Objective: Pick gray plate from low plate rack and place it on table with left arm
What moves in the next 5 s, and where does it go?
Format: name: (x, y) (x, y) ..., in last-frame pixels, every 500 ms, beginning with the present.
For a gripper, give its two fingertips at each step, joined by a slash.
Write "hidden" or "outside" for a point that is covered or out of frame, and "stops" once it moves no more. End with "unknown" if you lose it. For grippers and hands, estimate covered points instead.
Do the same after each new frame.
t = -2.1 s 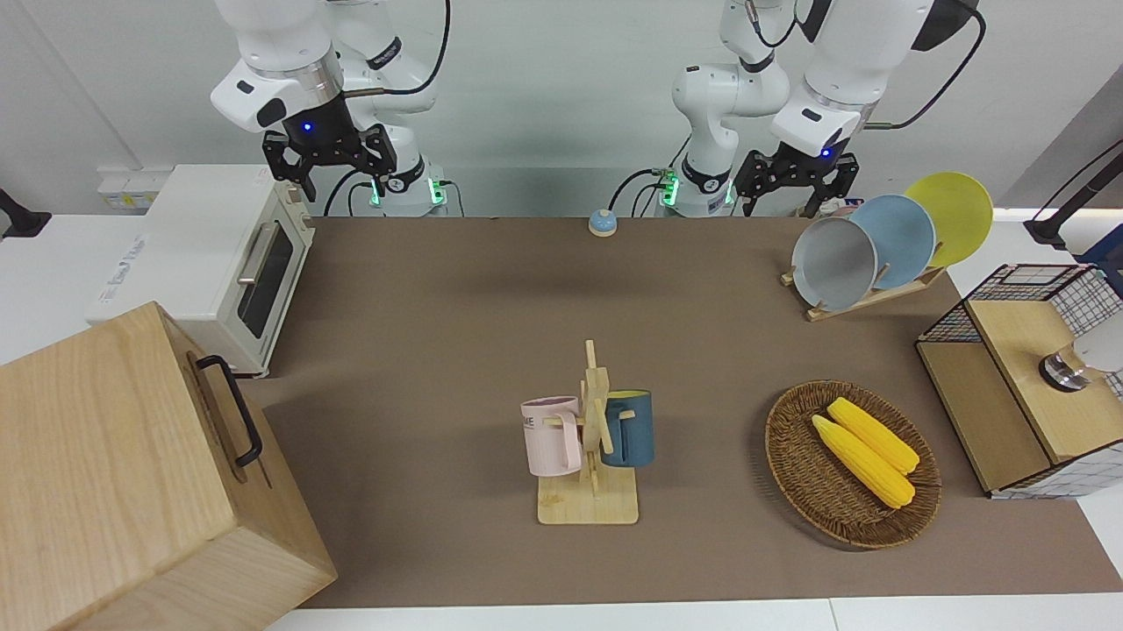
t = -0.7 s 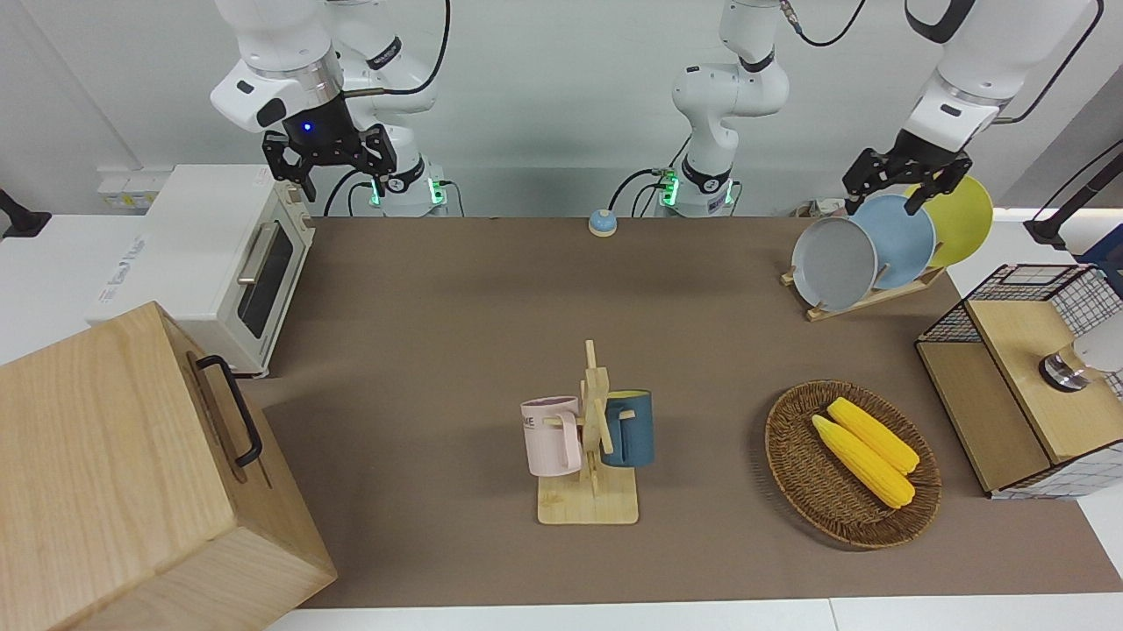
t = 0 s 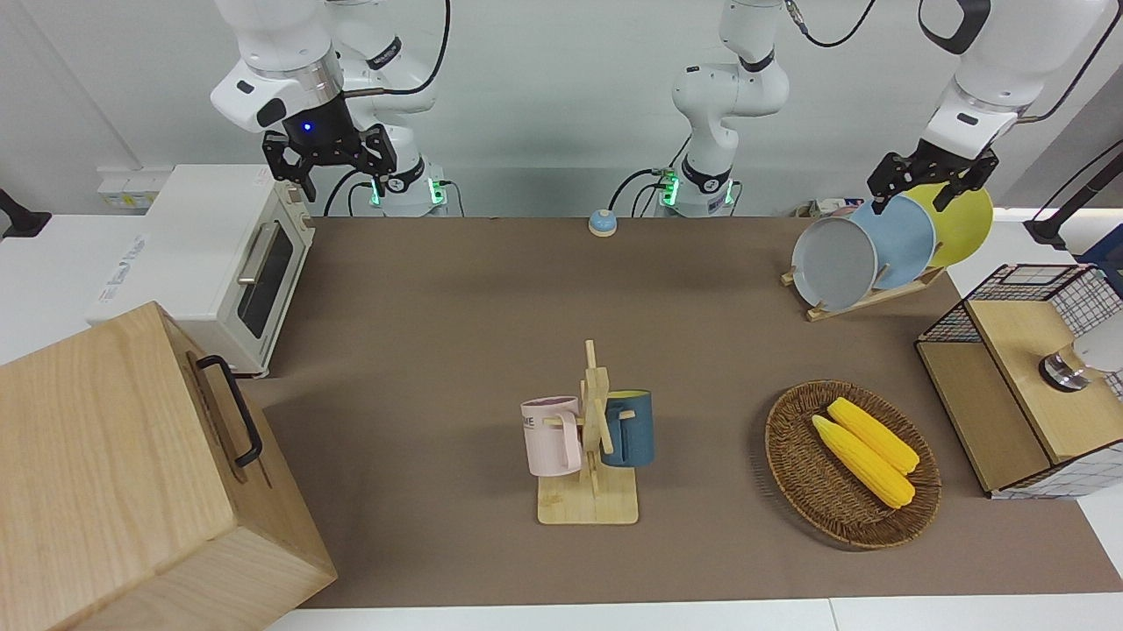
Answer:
gray plate: (833, 263) (833, 263) (833, 263) (833, 263) (833, 263) (833, 263) (838, 257) (844, 248) (852, 232) (840, 216) (812, 205)
robot's left gripper: (879, 210)/(936, 207) (876, 222)/(930, 218) (860, 239)/(912, 235) (840, 252)/(890, 249) (839, 255)/(889, 252) (839, 260)/(885, 256) (854, 262)/(862, 261) (861, 248)/(867, 247) (878, 214)/(884, 213) (853, 201)/(859, 201) (815, 204)/(820, 204)

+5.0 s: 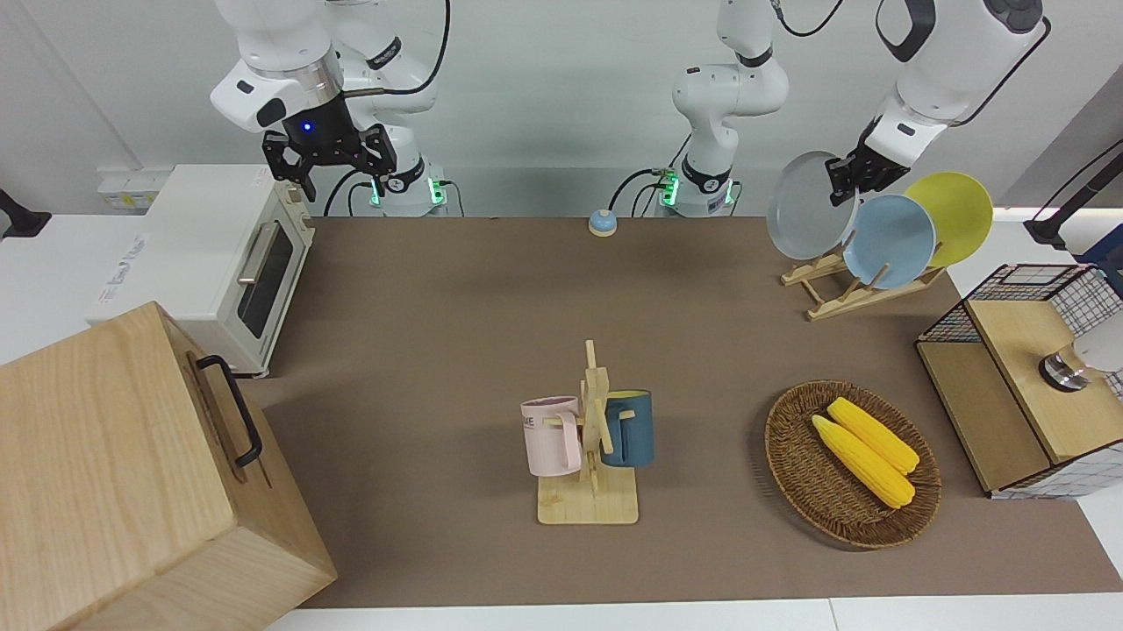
gray plate: (812, 205) (758, 224) (738, 246) (725, 264) (708, 272) (698, 275) (683, 283) stops
robot's left gripper: (815, 204)/(820, 204) (782, 225)/(787, 225) (763, 250)/(767, 251) (749, 268)/(752, 269) (729, 274)/(732, 276) (721, 272)/(730, 276) (717, 266)/(747, 279) (737, 267)/(772, 280) (778, 258)/(821, 264) (808, 235)/(858, 238) (810, 231)/(864, 232)

